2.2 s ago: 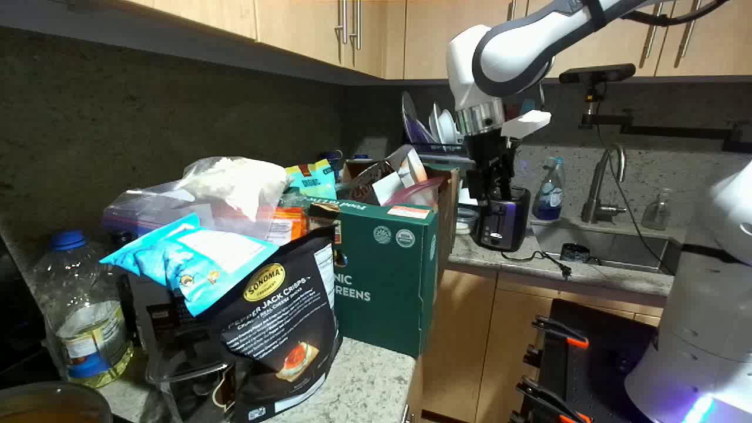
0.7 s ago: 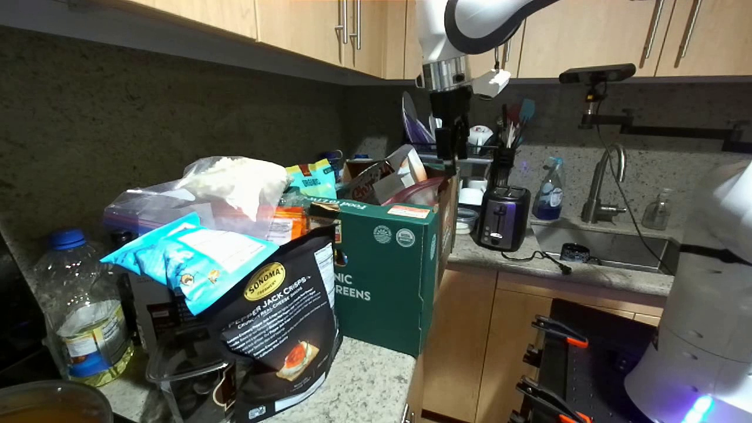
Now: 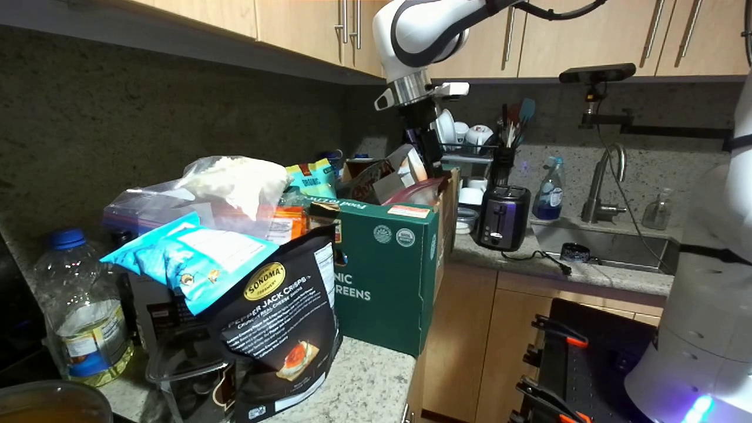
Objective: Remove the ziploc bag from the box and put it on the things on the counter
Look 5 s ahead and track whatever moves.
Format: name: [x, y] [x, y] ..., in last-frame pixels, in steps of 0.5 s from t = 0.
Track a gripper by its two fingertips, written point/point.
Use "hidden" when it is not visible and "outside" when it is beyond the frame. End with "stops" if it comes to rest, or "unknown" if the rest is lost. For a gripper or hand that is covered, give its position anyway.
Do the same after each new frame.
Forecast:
clear ziploc bag with red seal: [402, 220] [402, 220] [402, 220] [402, 220] [399, 216] [396, 213] [394, 209] [387, 195] [378, 175] [373, 149] [372, 136]
gripper: [430, 170]/[439, 177] [431, 180]/[445, 183] [422, 197]/[438, 196] [415, 205]/[430, 203] [410, 214]/[417, 215] [400, 203]/[400, 203] [398, 193]/[398, 193] [393, 172]/[393, 172] [387, 148]/[387, 148] [382, 116]/[382, 116] [385, 93]/[384, 93]

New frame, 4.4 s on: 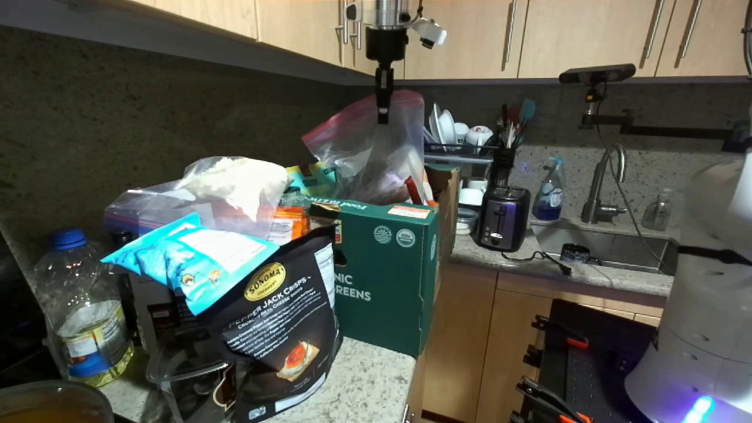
clear ziploc bag with red seal: [374, 152] [372, 138] [370, 125] [362, 109] [353, 93] [332, 82] [262, 90] [235, 118] [240, 143] [250, 162] [258, 174]
gripper: [382, 122]/[382, 122] [383, 96]/[383, 96] [385, 93]/[385, 93] [385, 86]/[385, 86] [383, 43]/[383, 43] [349, 37]/[350, 38] [282, 41]/[282, 41] [253, 68]/[253, 68] [259, 99]/[259, 100] [269, 119]/[269, 120] [279, 142]/[279, 143]

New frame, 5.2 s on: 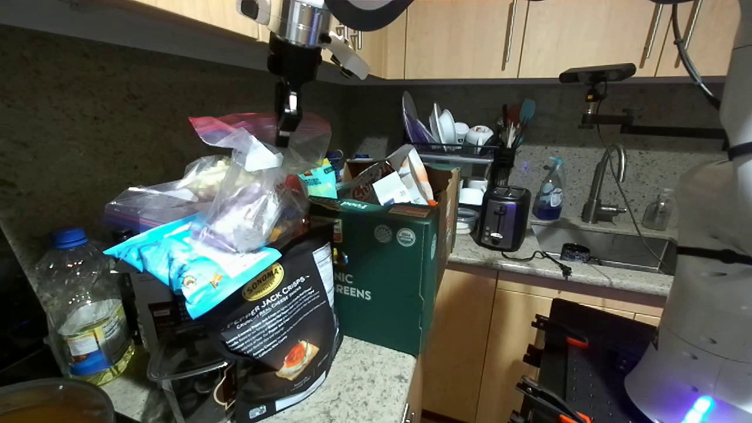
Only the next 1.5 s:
gripper: [280, 144]/[280, 145] [282, 122]/[285, 134] [297, 87]/[299, 109] [312, 71]/[310, 91]

